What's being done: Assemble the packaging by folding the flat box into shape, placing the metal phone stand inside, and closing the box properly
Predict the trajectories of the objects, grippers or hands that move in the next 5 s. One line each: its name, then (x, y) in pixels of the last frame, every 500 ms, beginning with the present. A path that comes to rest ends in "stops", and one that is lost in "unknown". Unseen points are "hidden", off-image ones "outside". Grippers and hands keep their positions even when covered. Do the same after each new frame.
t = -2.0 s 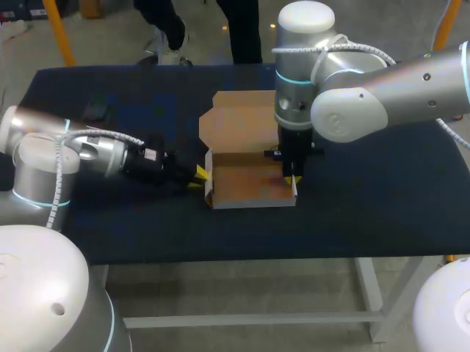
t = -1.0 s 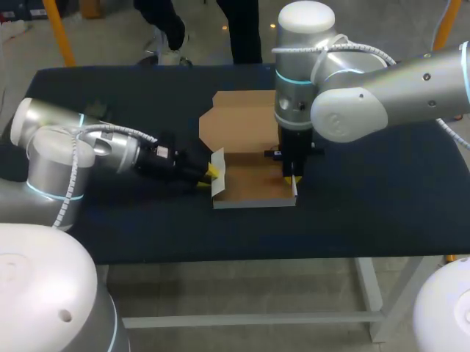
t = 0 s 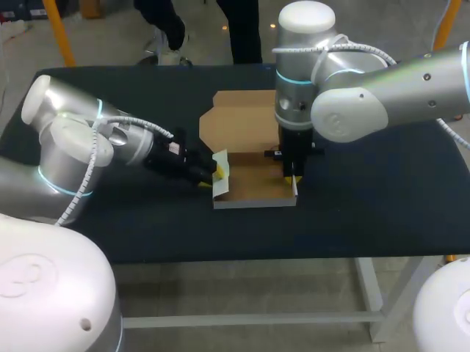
robot's right gripper: (295, 179) (295, 179) (295, 179) (295, 179) (295, 179) (295, 179) (295, 179) (289, 176) (294, 175) (309, 174) (313, 176)

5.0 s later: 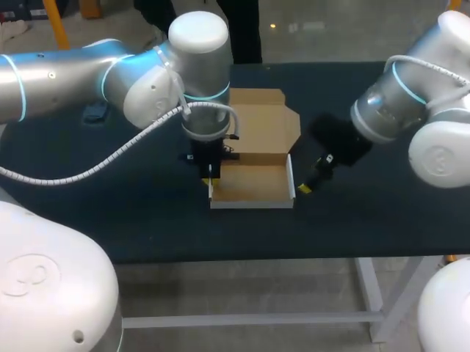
cardboard box: (250, 149) (244, 150) (241, 150) (238, 150) (243, 151) stops
robot's left gripper: (210, 179) (206, 180) (201, 182) (200, 182) (207, 182) (206, 182) (207, 176) (189, 177) (161, 179) (144, 171) (142, 171)
robot's right gripper: (313, 176) (338, 179) (345, 181) (345, 182) (344, 183) (345, 183) (344, 181) (349, 179) (365, 176) (381, 174) (394, 175)

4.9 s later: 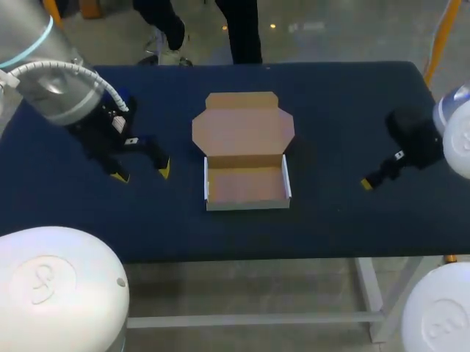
robot's left gripper: (143, 172) (143, 167) (141, 168) (138, 170) (135, 171) (128, 170) (122, 171) (115, 169) (106, 171) stops
robot's right gripper: (383, 174) (404, 173) (409, 169) (414, 165) stops

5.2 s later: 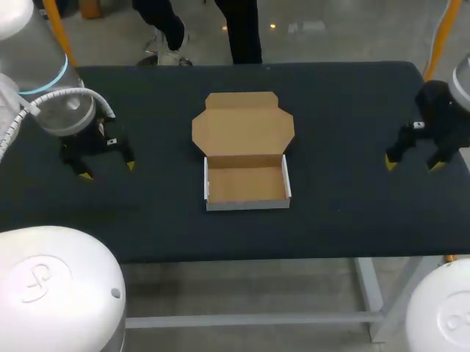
robot's left gripper: (108, 168) (107, 162) (101, 154) (100, 149) (96, 141) (92, 135) (91, 128) (91, 124) (90, 122) (92, 120) (94, 117)

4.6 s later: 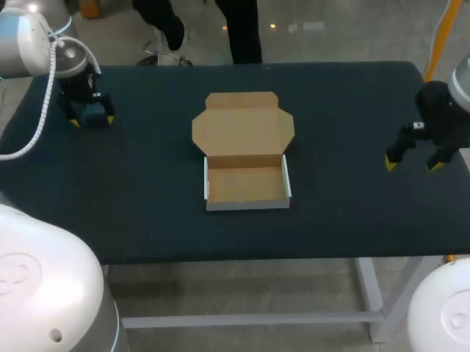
dark metal phone stand: (95, 114) (95, 114) (95, 114) (95, 114) (95, 114) (95, 113) (92, 113) (92, 118) (93, 123) (97, 130) (105, 138)
robot's left gripper: (93, 119) (94, 117) (94, 114) (94, 113) (95, 111) (95, 110) (91, 109) (92, 111) (93, 119) (96, 128) (104, 137)
robot's right gripper: (413, 164) (413, 164) (413, 164) (413, 164) (413, 164) (413, 164) (413, 164) (407, 158) (390, 158) (373, 173) (365, 178)

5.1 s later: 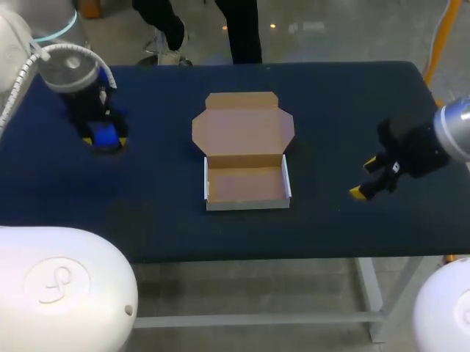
dark metal phone stand: (107, 140) (131, 147) (158, 155) (185, 162) (211, 172) (236, 184) (248, 182) (249, 181) (247, 179) stops
robot's left gripper: (107, 139) (131, 144) (158, 150) (186, 155) (215, 168) (237, 177) (250, 176) (252, 175) (250, 174) stops

